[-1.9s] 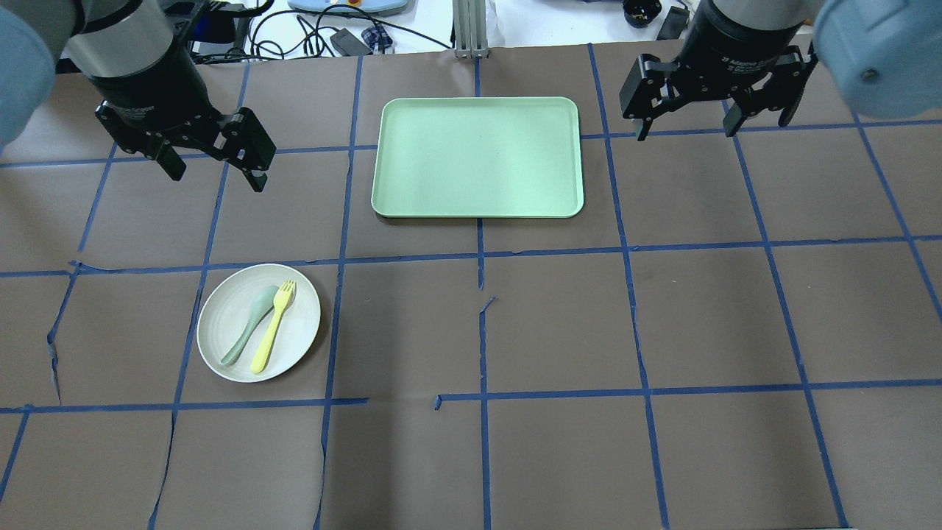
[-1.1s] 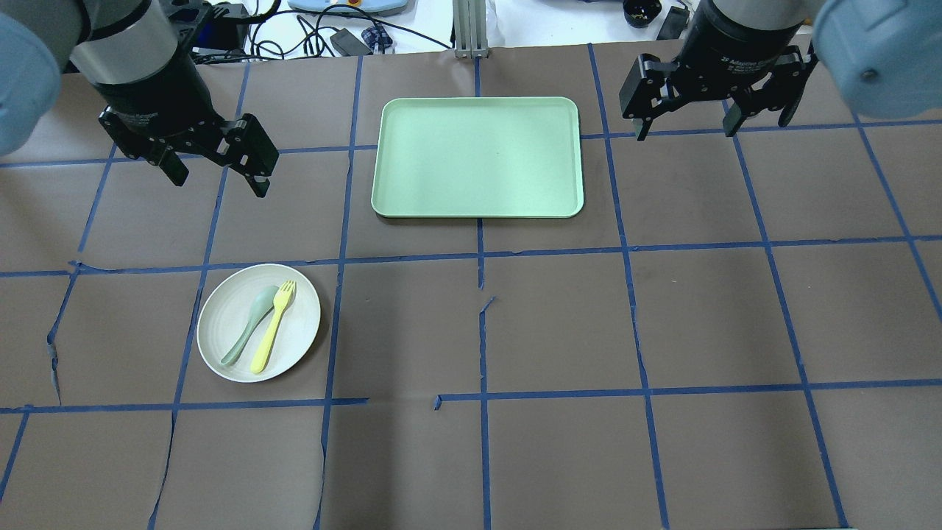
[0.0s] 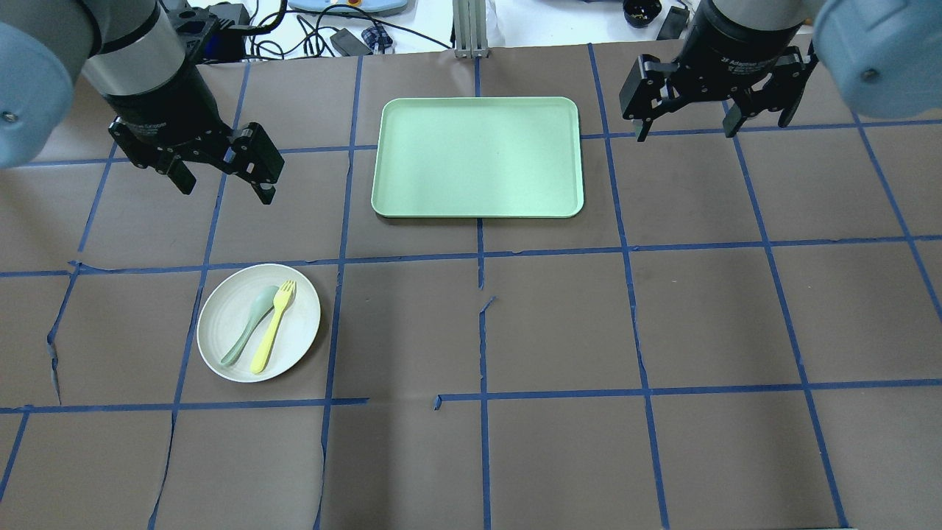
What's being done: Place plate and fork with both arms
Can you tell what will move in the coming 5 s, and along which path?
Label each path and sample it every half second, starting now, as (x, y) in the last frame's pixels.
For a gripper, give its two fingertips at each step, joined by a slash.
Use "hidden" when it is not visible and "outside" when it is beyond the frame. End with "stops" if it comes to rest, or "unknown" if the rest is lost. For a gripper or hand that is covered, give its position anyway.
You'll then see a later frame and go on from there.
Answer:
white round plate: (259, 322) (259, 322) (259, 322) (259, 322) (259, 322) (259, 322) (259, 322) (259, 322) (259, 322) (262, 312) (270, 287)
yellow plastic fork: (272, 327) (272, 327) (272, 327) (272, 327) (272, 327) (272, 327) (272, 327) (272, 327) (272, 327) (276, 316) (285, 290)
pale green spoon: (250, 324) (250, 324) (250, 324) (250, 324) (250, 324) (250, 324) (250, 324) (250, 324) (250, 324) (254, 315) (261, 293)
robot's left gripper: (195, 189)/(268, 198) (197, 189)/(270, 197) (204, 198)/(278, 197) (180, 208)/(251, 210) (166, 216)/(221, 226) (165, 248)/(203, 261) (197, 271)/(224, 283) (209, 289)/(232, 300) (216, 296)/(234, 305) (215, 301)/(216, 302) (220, 283)/(221, 283)

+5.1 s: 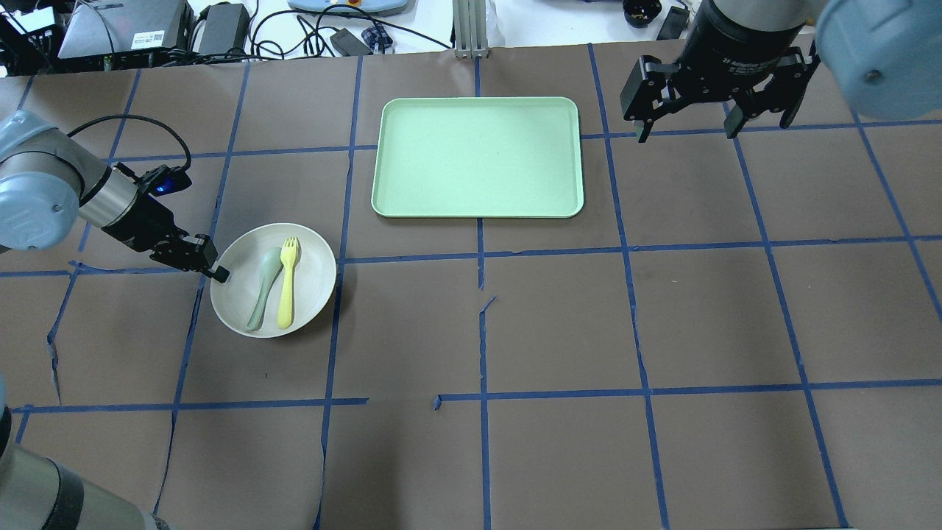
white round plate: (272, 280) (286, 217) (356, 153) (422, 135) (455, 144) (467, 155) (475, 162) stops
yellow plastic fork: (287, 283) (300, 221) (367, 157) (431, 139) (464, 148) (476, 158) (484, 165) stops
pale green spoon: (263, 287) (277, 228) (345, 163) (412, 145) (445, 153) (457, 163) (465, 171) stops
robot's left gripper: (223, 278)/(225, 278) (229, 221)/(231, 221) (300, 156)/(302, 156) (373, 131)/(375, 130) (406, 148)/(408, 147) (424, 161)/(426, 161) (403, 159)/(434, 153) (309, 133)/(359, 126) (227, 115)/(291, 107) (227, 150)/(297, 145) (224, 185)/(294, 182)
robot's right gripper: (644, 134)/(726, 131) (644, 134)/(726, 131) (644, 135)/(725, 132) (644, 134)/(726, 131) (644, 134)/(726, 131) (644, 133)/(726, 130) (637, 121)/(715, 118) (584, 108)/(647, 107) (519, 123)/(572, 120) (480, 153)/(529, 148) (470, 168)/(511, 163)

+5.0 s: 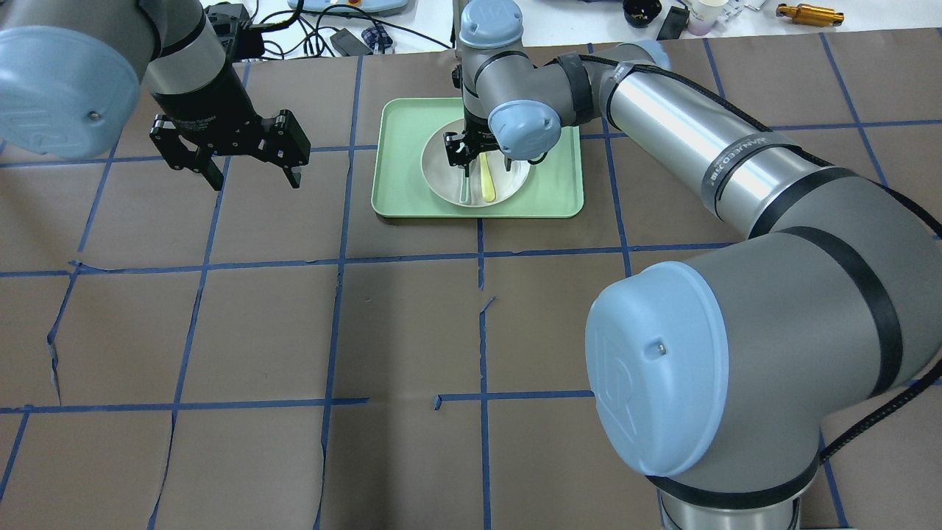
yellow plastic fork: (484, 165) (484, 165) (485, 165) (487, 165) (491, 156) (529, 147) (545, 152) (550, 158) stops
robot's right gripper: (470, 168)/(511, 163) (480, 179)/(505, 175) (482, 182)/(503, 179) (485, 184)/(499, 182) (487, 177)/(499, 175) (523, 162)/(536, 162) (543, 167)/(555, 167) (544, 177)/(557, 178) (540, 169)/(572, 170) (555, 150)/(594, 151) (573, 141)/(627, 141)

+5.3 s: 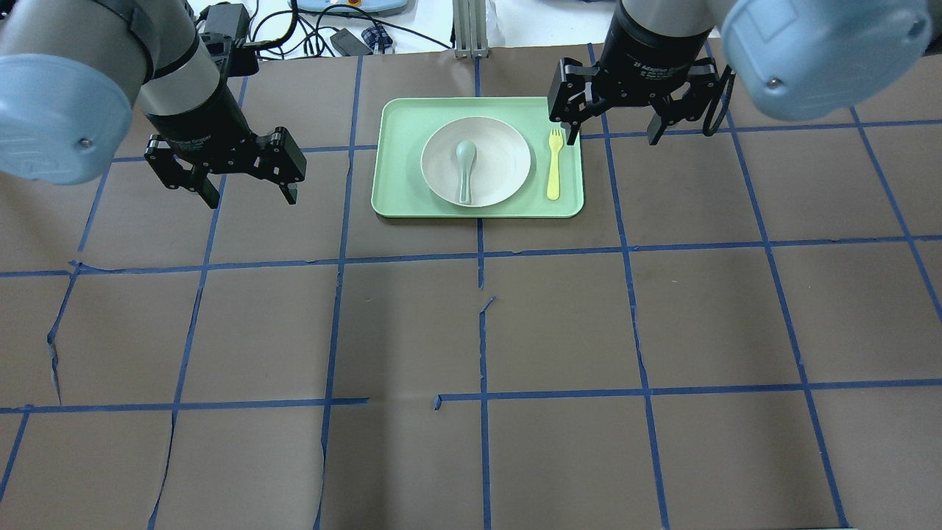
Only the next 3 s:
robot's right gripper: (576, 138)/(646, 138) (586, 147)/(668, 147) (597, 136)/(680, 139) (610, 127)/(694, 133) (650, 124)/(734, 132) (640, 128)/(723, 134) (630, 132)/(713, 136)

